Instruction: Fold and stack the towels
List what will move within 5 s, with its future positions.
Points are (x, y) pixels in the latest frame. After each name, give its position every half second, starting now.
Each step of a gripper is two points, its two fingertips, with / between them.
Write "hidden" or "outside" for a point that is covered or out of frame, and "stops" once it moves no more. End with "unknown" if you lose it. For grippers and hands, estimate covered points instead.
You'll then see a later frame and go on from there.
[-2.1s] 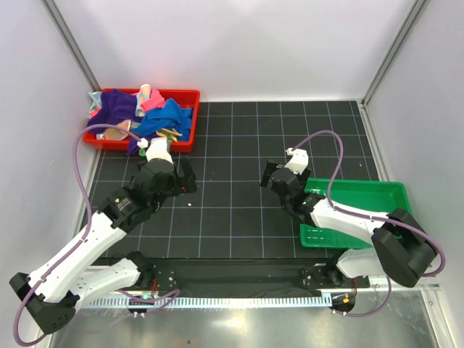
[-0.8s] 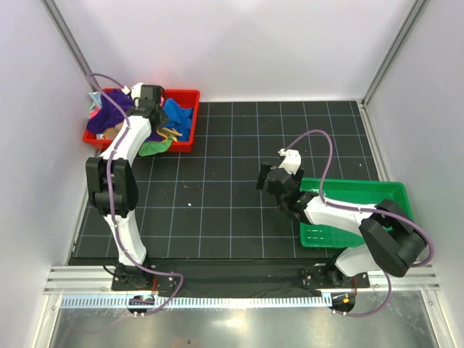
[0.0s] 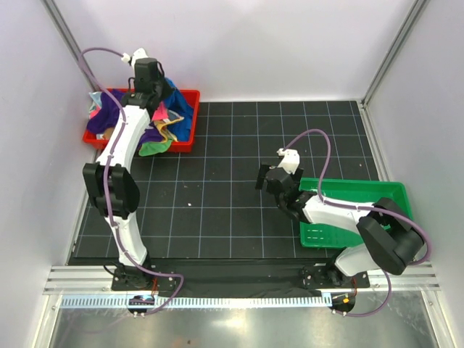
blue towel: (175, 109) (177, 93) (184, 74) (204, 67) (226, 107) (232, 166) (228, 193) (224, 202) (224, 201) (224, 201) (225, 196)
left gripper: (173, 90)/(170, 88) (179, 64)/(176, 61) (186, 42)/(183, 39) (193, 38)/(190, 34) (206, 90)/(204, 87) (212, 179)/(209, 177) (210, 218)/(203, 202) (216, 191)/(207, 165) (222, 160)/(217, 144) (224, 158)/(221, 152) (217, 150)/(216, 147)
right gripper: (256, 189)/(291, 192) (255, 189)/(291, 191) (255, 189)/(290, 191) (255, 188)/(290, 191) (260, 186)/(295, 193) (257, 183)/(289, 191) (249, 179)/(276, 184) (251, 172)/(273, 178) (252, 167)/(267, 172) (250, 164)/(259, 168) (255, 160)/(258, 162)

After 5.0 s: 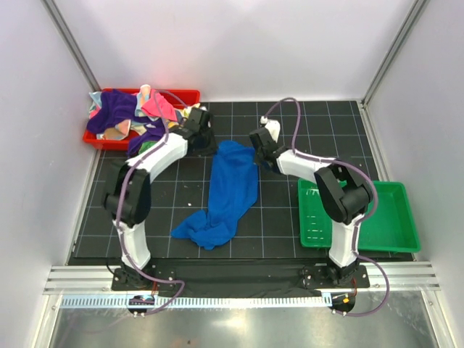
blue towel: (225, 196) (221, 188) (217, 210) stops
left gripper: (218, 151)/(217, 147) (201, 161)/(200, 157) (196, 206)/(194, 203) (205, 200)/(194, 200) (214, 190)/(197, 192) (223, 182)/(204, 184) (225, 185)/(206, 185) (224, 184)/(206, 183) (226, 184)/(212, 182) (223, 180)/(215, 179) (215, 179)/(210, 178)
right gripper: (255, 161)/(258, 162) (257, 158)/(260, 159) (255, 191)/(259, 191) (262, 190)/(274, 192) (268, 189)/(284, 191) (268, 190)/(285, 190) (267, 191)/(285, 191) (267, 192)/(285, 192) (269, 193)/(283, 193) (270, 193)/(279, 194) (270, 193)/(276, 193)

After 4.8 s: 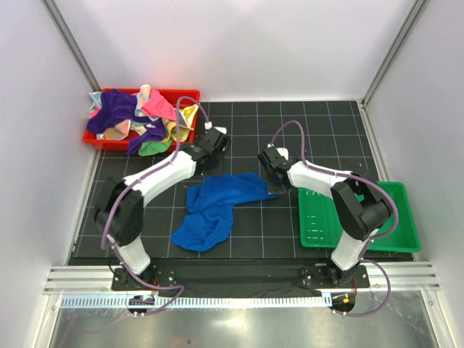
blue towel: (218, 207) (213, 209) (217, 210) (220, 210) (220, 210) (220, 210) (214, 209) (224, 193) (236, 160) (242, 152) (247, 155)
left gripper: (218, 175)/(214, 174) (207, 188)/(202, 188) (202, 210)/(197, 210) (206, 217)/(197, 217) (207, 217)/(200, 217) (206, 215)/(203, 215) (208, 201)/(205, 201) (207, 155)/(206, 151) (191, 111)/(191, 107) (183, 98)/(183, 95) (177, 98)/(177, 94)
right gripper: (270, 194)/(276, 194) (270, 190)/(275, 191) (270, 194)/(285, 194) (270, 195)/(290, 195) (268, 196)/(288, 196) (266, 198)/(280, 198) (267, 188)/(272, 189) (275, 138)/(276, 135) (298, 101)/(299, 97) (314, 95)/(314, 92) (329, 98)/(330, 94)

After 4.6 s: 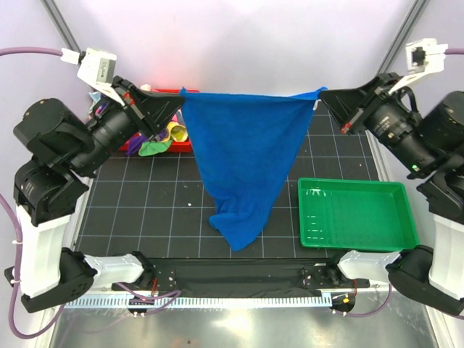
blue towel: (246, 154) (247, 155) (248, 154) (248, 149) (242, 149) (237, 150) (236, 148) (235, 150) (238, 146) (239, 148) (240, 151)
left gripper: (183, 100)/(183, 96) (174, 97)/(174, 93) (167, 94)/(166, 89) (161, 90)/(161, 85) (182, 73)/(181, 68) (202, 59)/(201, 55) (205, 69)/(204, 66) (207, 75)/(206, 72) (210, 68)/(209, 65) (209, 74)/(208, 71) (208, 80)/(207, 77)
right gripper: (319, 96)/(320, 92) (333, 98)/(334, 94) (344, 100)/(346, 96) (348, 99)/(350, 95) (315, 82)/(317, 78) (283, 67)/(284, 64) (282, 79)/(283, 76) (283, 86)/(284, 83) (288, 81)/(288, 78) (284, 85)/(285, 82) (281, 90)/(282, 87)

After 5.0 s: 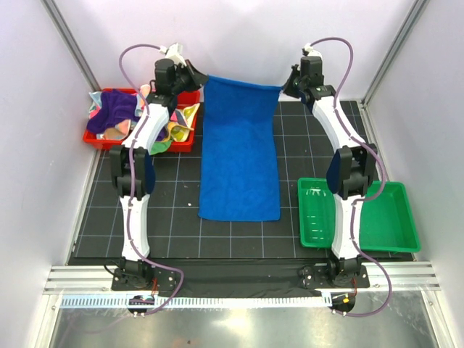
blue towel: (240, 151) (240, 162) (239, 172) (239, 177) (239, 178) (239, 179) stops
left gripper: (208, 80)/(207, 77) (205, 103)/(204, 100) (201, 127)/(201, 124) (200, 145)/(200, 142) (200, 161)/(200, 158) (199, 172)/(199, 169) (199, 177)/(199, 174) (199, 184)/(199, 181) (202, 196)/(202, 193) (203, 202)/(203, 199) (201, 202)/(201, 199)
right gripper: (281, 90)/(282, 87) (281, 112)/(282, 109) (281, 135)/(281, 132) (281, 150)/(282, 147) (282, 162)/(283, 159) (283, 172)/(283, 169) (282, 179)/(283, 176) (282, 187)/(283, 184) (283, 199)/(284, 196) (282, 205)/(283, 202) (280, 208)/(281, 205)

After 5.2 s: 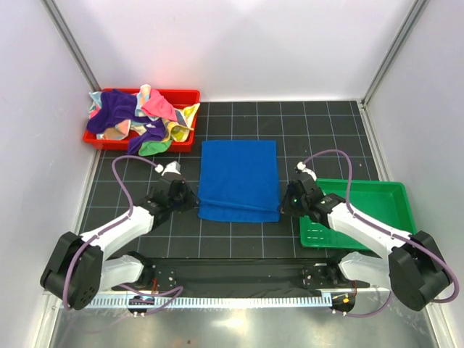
left gripper: (200, 202)/(200, 199) (200, 203)/(200, 201) (199, 207)/(199, 204) (199, 214)/(200, 209) (198, 209)/(202, 205) (199, 207)/(204, 202) (199, 206)/(205, 202) (200, 206)/(205, 203) (200, 207)/(205, 203) stops
right gripper: (279, 211)/(280, 208) (279, 211)/(280, 208) (279, 213)/(280, 210) (281, 221)/(282, 214) (279, 222)/(280, 214) (275, 221)/(277, 212) (272, 220)/(274, 211) (273, 220)/(275, 211) (274, 217)/(276, 210) (270, 216)/(273, 210) (265, 215)/(268, 210)

